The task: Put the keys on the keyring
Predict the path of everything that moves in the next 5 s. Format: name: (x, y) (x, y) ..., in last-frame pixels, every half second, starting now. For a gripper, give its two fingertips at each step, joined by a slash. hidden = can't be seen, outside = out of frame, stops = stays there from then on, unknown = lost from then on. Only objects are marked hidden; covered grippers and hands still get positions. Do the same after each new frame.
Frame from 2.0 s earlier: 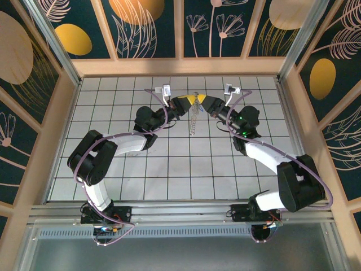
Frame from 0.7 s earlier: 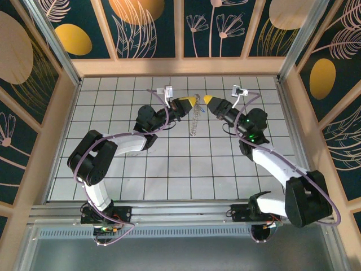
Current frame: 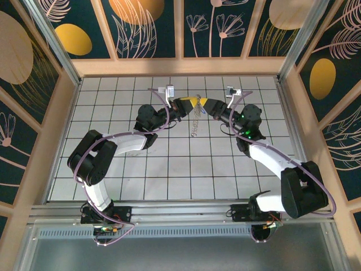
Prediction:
large metal keyring: (196, 116) (196, 116) (196, 116) (195, 116) (198, 116) (201, 116) (200, 115) (198, 112) (200, 115) (200, 106) (199, 105)
blue-tagged key: (202, 109) (201, 109) (201, 109) (200, 109) (204, 108) (208, 107) (206, 106) (203, 105) (204, 104) (203, 98) (203, 97)
robot's left gripper: (196, 99)/(196, 99) (196, 99)/(196, 99) (196, 99)/(196, 99) (196, 99)/(196, 99) (189, 94)/(191, 95) (174, 83)/(187, 87) (165, 77)/(180, 79) (168, 79)/(182, 84) (179, 76)/(190, 84) (185, 81)/(191, 87) (189, 85)/(192, 89)
robot's right gripper: (202, 99)/(203, 100) (200, 98)/(201, 99) (199, 98)/(200, 98) (199, 99)/(199, 99) (201, 98)/(201, 98) (206, 97)/(206, 97) (205, 95)/(205, 95) (202, 96)/(202, 96) (202, 94)/(202, 94) (202, 89)/(202, 89) (203, 87)/(203, 87)

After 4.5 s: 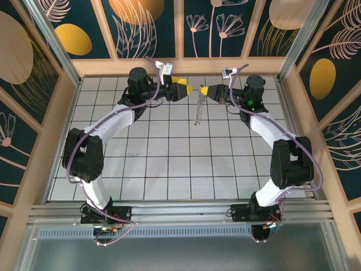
large metal keyring: (200, 106) (199, 105) (198, 105) (196, 107) stops
blue-tagged key: (203, 98) (203, 97) (203, 97) (201, 98) (199, 98) stops
robot's left gripper: (185, 81)/(191, 87) (189, 85)/(192, 89) (191, 88)/(193, 90) (192, 87)/(193, 88) (192, 87)/(193, 88) (192, 88)/(192, 89) (192, 89)/(192, 90) stops
robot's right gripper: (202, 89)/(202, 89) (203, 87)/(203, 87) (202, 87)/(202, 87) (199, 88)/(199, 88) (196, 89)/(196, 89) (195, 88)/(195, 88) (195, 88)/(195, 88) (194, 88)/(194, 88) (194, 88)/(194, 88) (194, 86)/(195, 86) (202, 91)/(203, 91)

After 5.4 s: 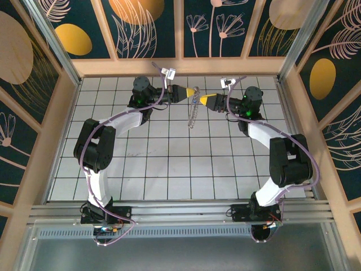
large metal keyring: (194, 108) (193, 108) (191, 107) (191, 106) (189, 105) (189, 104) stops
blue-tagged key: (197, 100) (195, 100) (194, 100) (193, 101) (191, 102) (191, 98) (192, 95) stops
robot's left gripper: (193, 91)/(193, 91) (193, 91)/(193, 91) (193, 91)/(193, 91) (192, 90)/(192, 90) (192, 91)/(192, 91) (191, 89)/(191, 89) (189, 84)/(189, 84) stops
robot's right gripper: (201, 99)/(202, 98) (197, 99)/(198, 98) (197, 99)/(197, 99) (197, 99)/(197, 99) (193, 102)/(193, 102) (193, 108)/(193, 107) (207, 95)/(209, 96) (200, 80)/(202, 81) (196, 81)/(198, 82) (194, 82)/(194, 83) (194, 83)/(194, 83)

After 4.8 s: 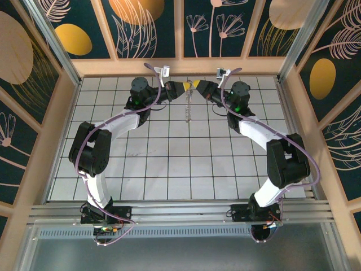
robot's right gripper: (194, 82)/(194, 82) (193, 84)/(194, 85) (190, 88)/(191, 89) (197, 89)/(198, 90) (196, 81)/(197, 82) (193, 83)/(193, 83) (193, 84)/(193, 84) (192, 83)/(193, 84) (198, 84)/(199, 85) (198, 83)/(200, 84) (195, 86)/(196, 86)

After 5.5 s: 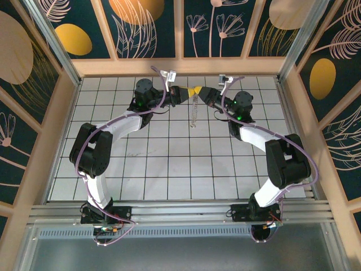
large metal keyring: (195, 107) (192, 106) (193, 106) (193, 106) (194, 106) (194, 106) (194, 106) (195, 107) (196, 102) (195, 97) (193, 94)
blue-tagged key: (196, 99) (194, 99) (194, 98) (195, 98) (196, 97) (195, 98) (196, 98) (199, 98) (199, 93) (198, 88) (196, 86)
robot's left gripper: (193, 91)/(193, 91) (193, 89)/(193, 89) (193, 89)/(193, 89) (194, 90)/(194, 90) (194, 89)/(194, 89) (194, 89)/(194, 89) (194, 89)/(194, 89) (193, 87)/(195, 88) (187, 74)/(192, 78) (183, 70)/(187, 74) (188, 78)/(190, 80)
robot's right gripper: (196, 88)/(196, 88) (196, 92)/(197, 93) (197, 92)/(197, 93) (200, 86)/(200, 86) (199, 86)/(199, 87) (196, 88)/(197, 89) (197, 89)/(197, 89) (199, 88)/(199, 88) (201, 83)/(201, 83) (198, 78)/(198, 78) (195, 76)/(195, 76)

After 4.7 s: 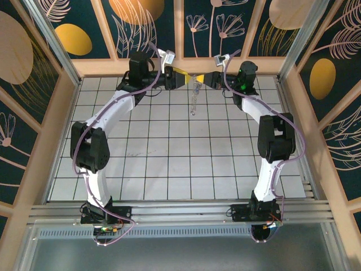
large metal keyring: (195, 95) (191, 93) (190, 94) (190, 95) (190, 95) (190, 96) (190, 95) (188, 95) (190, 95) (192, 94) (188, 92)
robot's right gripper: (197, 78)/(197, 78) (194, 75)/(194, 75) (192, 76)/(192, 76) (191, 77)/(191, 77) (191, 77)/(191, 77) (191, 77)/(191, 77) (191, 77)/(191, 77) (191, 77)/(191, 77) (191, 76)/(191, 76) (206, 73)/(206, 74) (200, 82)/(201, 82)

